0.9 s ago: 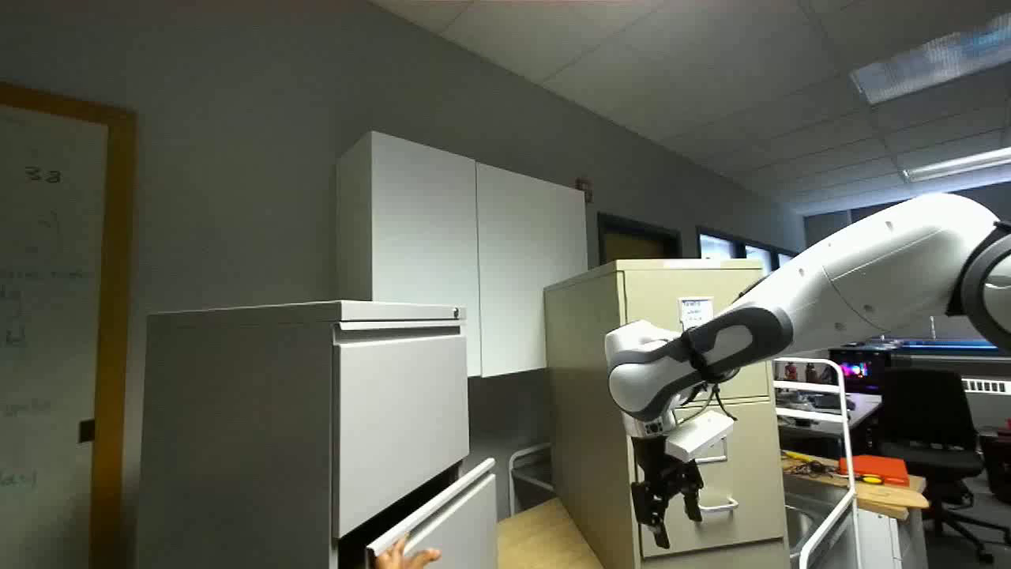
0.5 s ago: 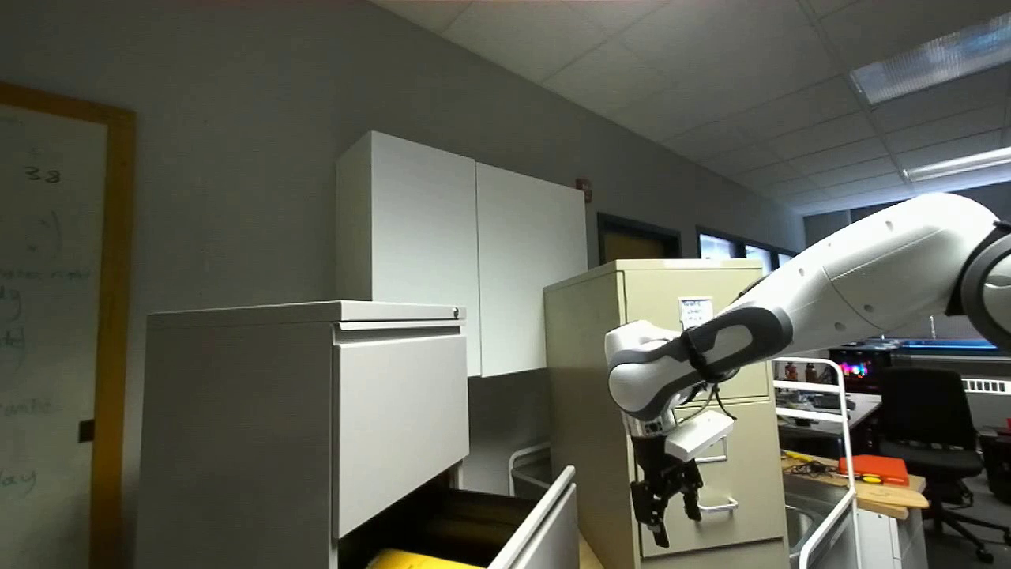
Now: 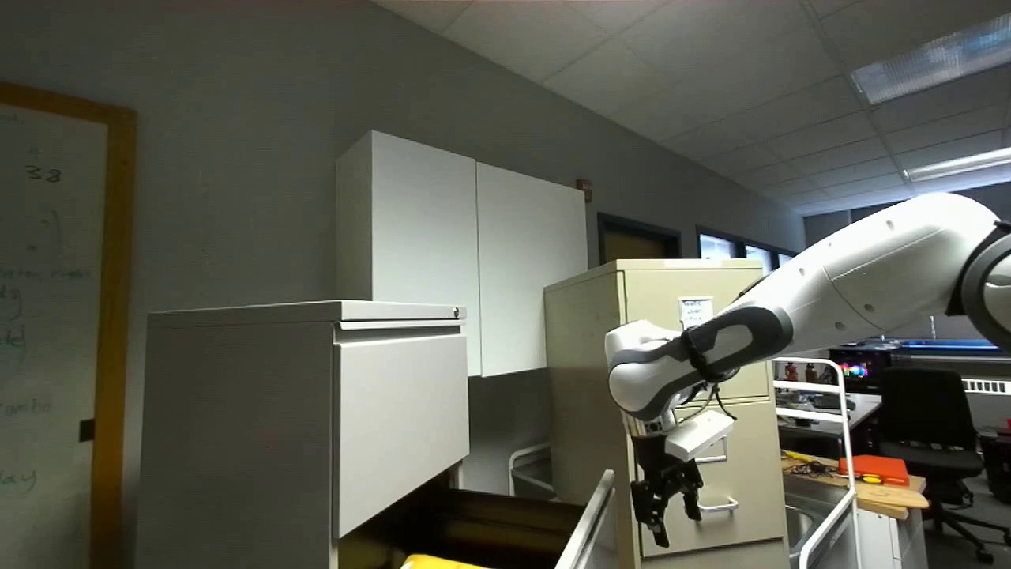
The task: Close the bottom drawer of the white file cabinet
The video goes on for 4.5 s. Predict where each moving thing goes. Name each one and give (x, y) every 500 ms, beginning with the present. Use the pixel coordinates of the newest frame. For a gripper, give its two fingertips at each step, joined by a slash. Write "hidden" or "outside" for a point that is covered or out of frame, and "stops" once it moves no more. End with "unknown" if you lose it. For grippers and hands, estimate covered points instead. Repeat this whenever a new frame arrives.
yellow item: (438, 564) (442, 564) (442, 564) (442, 564) (442, 564) (442, 564) (442, 564) (442, 564) (430, 563) (410, 562)
black robot gripper: (663, 547)/(697, 520) (663, 547)/(697, 520) (663, 547)/(697, 520) (663, 547)/(697, 520) (663, 547)/(697, 520) (662, 545)/(696, 519) (661, 544)/(687, 530) (634, 521)/(645, 527) (599, 502)/(600, 515) (563, 490)/(558, 502)

